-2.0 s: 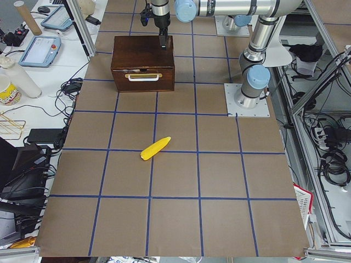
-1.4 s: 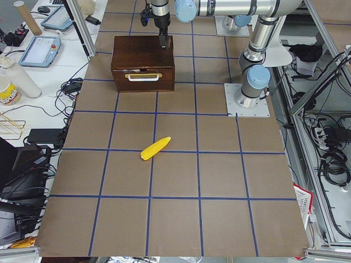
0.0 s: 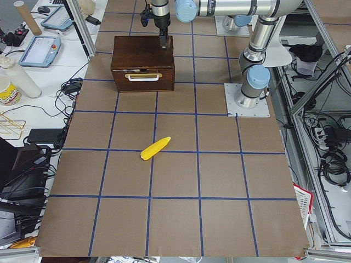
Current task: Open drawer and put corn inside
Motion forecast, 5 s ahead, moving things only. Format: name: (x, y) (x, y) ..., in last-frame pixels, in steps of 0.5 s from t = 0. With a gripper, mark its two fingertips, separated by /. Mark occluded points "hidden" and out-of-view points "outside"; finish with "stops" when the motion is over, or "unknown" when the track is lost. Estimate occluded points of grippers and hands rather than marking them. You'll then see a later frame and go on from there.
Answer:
robot's left gripper: (165, 50)/(166, 39) (165, 50)/(166, 38) (164, 49)/(165, 38) (162, 54)/(162, 42) (158, 64)/(156, 52) (151, 81)/(153, 67) (148, 90)/(150, 75) (146, 93)/(149, 77) stops

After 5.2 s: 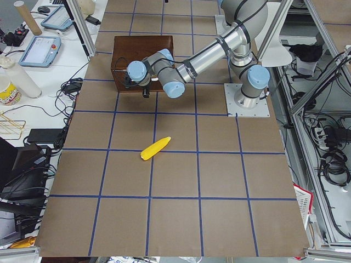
wooden drawer with white handle: (143, 78) (143, 78) (143, 79) (143, 79) (143, 80) (143, 81) (143, 82) (143, 83) (143, 84) stops
robot's left gripper: (148, 93)/(148, 78) (148, 93)/(149, 78) (146, 95)/(147, 81) (145, 98)/(146, 83) (145, 98)/(146, 83) (145, 101)/(146, 86) (145, 103)/(147, 88) (145, 104)/(147, 90) (146, 107)/(148, 92) (144, 108)/(147, 93) (143, 110)/(146, 95)

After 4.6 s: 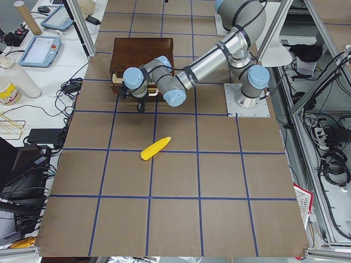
robot's left gripper: (144, 108)/(147, 93) (143, 110)/(146, 95) (141, 110)/(145, 96) (141, 111)/(145, 97) (141, 113)/(146, 98) (141, 115)/(146, 100) (141, 117)/(146, 102) (140, 116)/(145, 101) (142, 124)/(145, 108) (149, 136)/(147, 120) (153, 143)/(147, 128)

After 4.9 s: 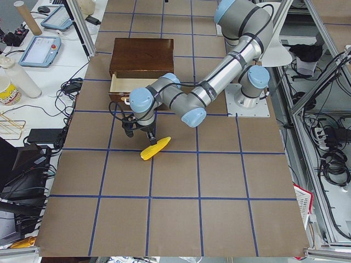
yellow corn cob: (155, 148) (155, 148) (155, 148) (155, 148) (155, 148) (153, 144) (151, 139) (146, 123) (141, 104) (137, 85) (137, 85)
robot's left gripper: (153, 142)/(147, 126) (159, 148)/(150, 135) (161, 152)/(151, 141) (158, 153)/(147, 143) (158, 153)/(147, 143) (157, 152)/(149, 144) (152, 145)/(149, 142) (143, 127)/(140, 123) (136, 101)/(135, 97) (135, 80)/(135, 77) (135, 82)/(136, 79)

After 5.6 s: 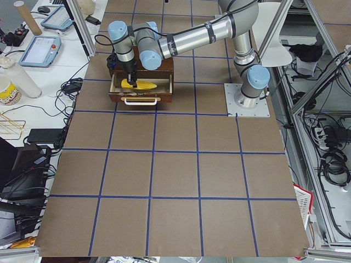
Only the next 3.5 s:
robot's left gripper: (135, 87)/(136, 83) (134, 89)/(136, 80) (133, 85)/(135, 74) (133, 74)/(135, 62) (139, 55)/(142, 44) (148, 49)/(150, 38) (157, 51)/(157, 40) (159, 50)/(159, 38)

